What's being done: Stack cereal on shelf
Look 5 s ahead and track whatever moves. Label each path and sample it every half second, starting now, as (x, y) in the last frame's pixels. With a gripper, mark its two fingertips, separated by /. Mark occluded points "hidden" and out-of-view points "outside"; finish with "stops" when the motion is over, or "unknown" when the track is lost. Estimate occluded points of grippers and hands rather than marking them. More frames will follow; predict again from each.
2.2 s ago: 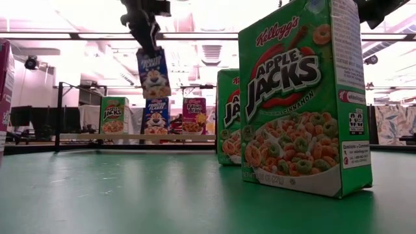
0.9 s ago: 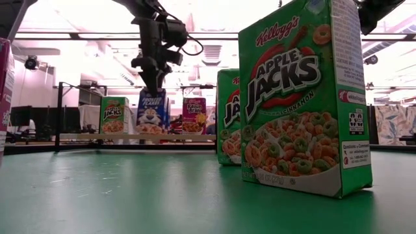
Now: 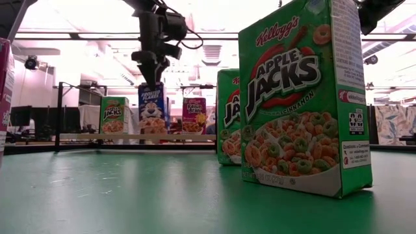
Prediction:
robot's left gripper: (157, 90)/(153, 90) (155, 94)/(151, 94) (155, 92)/(151, 92) (160, 81)/(159, 81) (156, 94)/(156, 94) (154, 89)/(154, 89) (165, 91)/(165, 91) (167, 92)/(167, 92) (156, 85)/(156, 85) (130, 87)/(130, 87) (129, 97)/(129, 97)

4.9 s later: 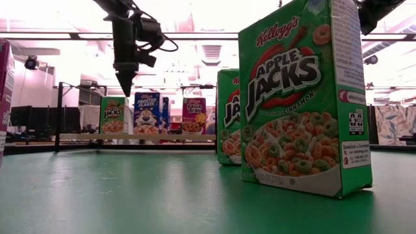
robot's left gripper: (128, 97)/(128, 97) (133, 96)/(133, 96) (134, 96)/(134, 96) (136, 96)/(136, 96) (138, 95)/(138, 95) (139, 95)/(139, 95) (139, 96)/(139, 96) (145, 77)/(145, 77) (168, 28)/(168, 28) (164, 26)/(164, 26) (164, 27)/(164, 27)
robot's right gripper: (258, 65)/(258, 65) (258, 65)/(258, 65) (258, 65)/(258, 65) (258, 65)/(258, 65) (258, 65)/(258, 65) (258, 65)/(258, 65) (258, 65)/(258, 65) (257, 63)/(257, 63) (254, 34)/(254, 34) outside (247, 38)/(247, 38)

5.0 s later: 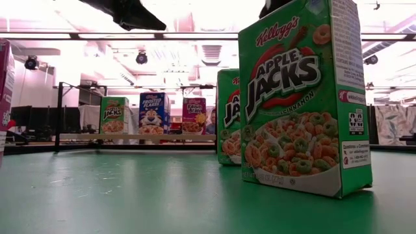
green Apple Jacks box: (251, 117) (251, 117) (251, 117) (250, 114) (238, 94) (194, 60) (156, 65) (135, 84) (133, 95) (133, 104) (138, 110)
robot's left gripper: (164, 27)/(164, 27) (164, 27)/(164, 27) (165, 26)/(165, 26) (162, 6)/(162, 6) outside outside outside outside stops
robot's right gripper: (247, 38)/(247, 38) (246, 50)/(245, 55) (253, 69)/(251, 79) (253, 86)/(252, 90) (241, 68)/(241, 73) (197, 27)/(200, 33) (161, 45)/(165, 48) (135, 73)/(139, 74) (134, 82)/(138, 82) (138, 93)/(143, 93) (141, 85)/(148, 85)

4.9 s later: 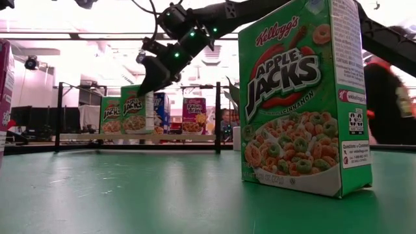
green Apple Jacks box: (137, 110) (140, 110) (140, 110) (140, 110) (140, 110) (140, 110) (140, 110) (140, 110) (136, 110) (125, 108) (118, 108)
robot's left gripper: outside outside (150, 19)/(150, 19) (146, 56)/(146, 55) (145, 80)/(139, 79) (147, 87)/(140, 86) (150, 90)/(144, 89) (150, 92)/(144, 91) (142, 93)/(136, 91) (130, 90)/(125, 89) (118, 89)/(113, 88)
robot's right gripper: (138, 91)/(145, 90) (162, 69)/(165, 70) (191, 71)/(191, 72) (216, 63)/(215, 63) (231, 61)/(229, 61) stops

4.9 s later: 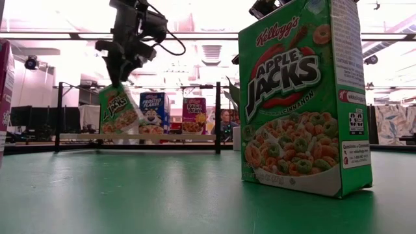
green Apple Jacks box: (120, 108) (108, 107) (106, 110) (106, 112) (106, 112) (106, 113) (109, 113) stops
robot's left gripper: (121, 89)/(115, 88) (109, 88)/(105, 87) (112, 94)/(108, 94) (114, 97)/(110, 98) (115, 97)/(110, 98) (116, 97)/(108, 98) (121, 92)/(115, 93) (132, 83)/(129, 83) (132, 86)/(132, 86) (128, 96)/(128, 96) (126, 98)/(126, 98)

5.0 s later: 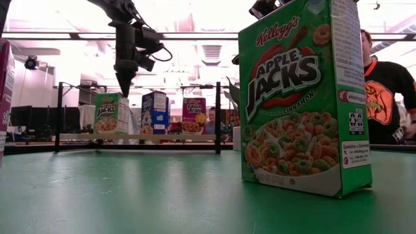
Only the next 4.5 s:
blue Frosted Flakes box: (154, 113) (154, 113) (154, 113) (155, 113) (155, 114) (153, 114) (149, 114) (145, 114) stops
robot's left gripper: (126, 98)/(126, 98) (125, 98)/(125, 98) (140, 91)/(140, 91) (147, 98)/(147, 98) (157, 99)/(157, 99) (159, 99)/(159, 99) (172, 90)/(172, 90) (153, 87)/(153, 87) (133, 84)/(133, 84) (133, 94)/(133, 94)

